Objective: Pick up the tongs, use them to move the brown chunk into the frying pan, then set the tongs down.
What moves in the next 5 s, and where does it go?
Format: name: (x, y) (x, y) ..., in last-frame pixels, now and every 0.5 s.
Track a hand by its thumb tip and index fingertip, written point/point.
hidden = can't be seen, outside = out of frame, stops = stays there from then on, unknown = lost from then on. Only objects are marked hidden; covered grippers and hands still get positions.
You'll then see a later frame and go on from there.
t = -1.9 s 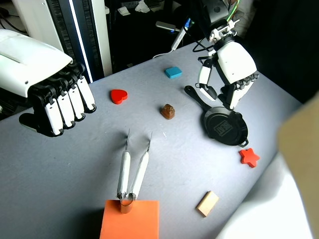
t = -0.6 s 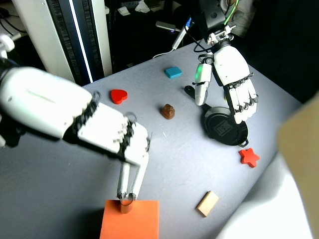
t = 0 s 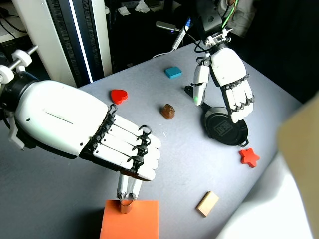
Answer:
left robot hand: (97, 138)/(158, 143) (100, 149)/(157, 153) (104, 156)/(162, 160) (107, 160)/(163, 166) (108, 163)/(161, 170) (110, 167)/(162, 173) (112, 177)/(161, 181) (115, 178)/(158, 179) (116, 176)/(149, 175) (115, 176)/(146, 175) (113, 177)/(143, 175)

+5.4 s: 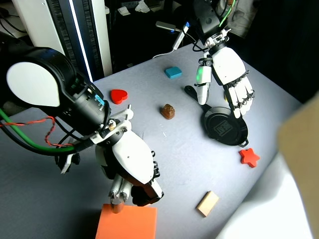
white-handled metal tongs: (126, 172) (131, 156) (137, 140) (141, 123) (140, 116) (140, 114) (141, 114) (141, 114) (141, 115) (142, 117) (142, 118)
left robot hand: (112, 177)/(141, 175) (120, 158)/(145, 162) (128, 140)/(149, 149) (135, 121)/(151, 135) (135, 113)/(149, 128) (136, 110)/(150, 125) (137, 110)/(150, 125) (137, 110)/(150, 126) (137, 111)/(150, 126) (137, 113)/(150, 127) (138, 114)/(151, 128)
right robot hand: (202, 104)/(237, 117) (204, 104)/(239, 117) (206, 104)/(242, 116) (210, 105)/(245, 116) (217, 106)/(250, 116) stops

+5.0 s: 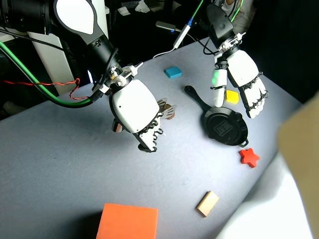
white-handled metal tongs: (142, 118) (143, 118) (143, 119) (143, 120) (145, 119) (148, 118) (152, 117) (161, 123) (181, 136) (196, 143) (203, 142)
brown chunk: (168, 112) (168, 112) (168, 112) (168, 111) (169, 110) (171, 109) (174, 108) (185, 113) (204, 122) (216, 128) (222, 128)
left robot hand: (138, 114)/(151, 128) (138, 115)/(151, 129) (138, 116)/(151, 130) (139, 116)/(151, 130) (140, 115)/(152, 129) (144, 114)/(154, 127) (148, 113)/(157, 126) (157, 118)/(166, 132) (177, 130)/(187, 145) (192, 137)/(204, 151) (199, 135)/(211, 150)
right robot hand: (218, 106)/(252, 118) (218, 106)/(252, 118) (218, 106)/(252, 118) (218, 106)/(252, 118) (218, 106)/(252, 118) (218, 106)/(252, 118) (218, 106)/(252, 118) (228, 106)/(260, 116) (239, 105)/(269, 112) (241, 103)/(270, 110) (241, 103)/(271, 110)

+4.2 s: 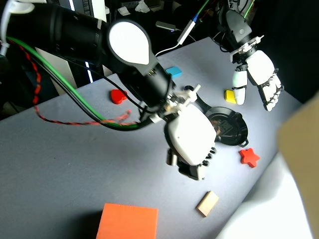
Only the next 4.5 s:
white-handled metal tongs: (193, 143) (200, 142) (206, 141) (213, 140) (190, 129) (179, 133) (167, 137) (156, 141) stops
brown chunk: (214, 127) (219, 128) (224, 129) (229, 129) stops
left robot hand: (189, 137)/(200, 152) (196, 136)/(207, 151) (202, 135)/(214, 150) (208, 133)/(221, 149) (185, 123)/(198, 140) (173, 128)/(188, 143) (160, 132)/(177, 146) (147, 137)/(166, 149) (131, 128)/(151, 135) (90, 102)/(111, 102)
right robot hand: (240, 104)/(269, 110) (241, 103)/(270, 110) (242, 103)/(271, 109) (243, 103)/(272, 109) (241, 105)/(271, 113) (229, 107)/(260, 118) (218, 110)/(249, 123) (207, 112)/(239, 128) (205, 112)/(229, 126) (196, 109)/(209, 112)

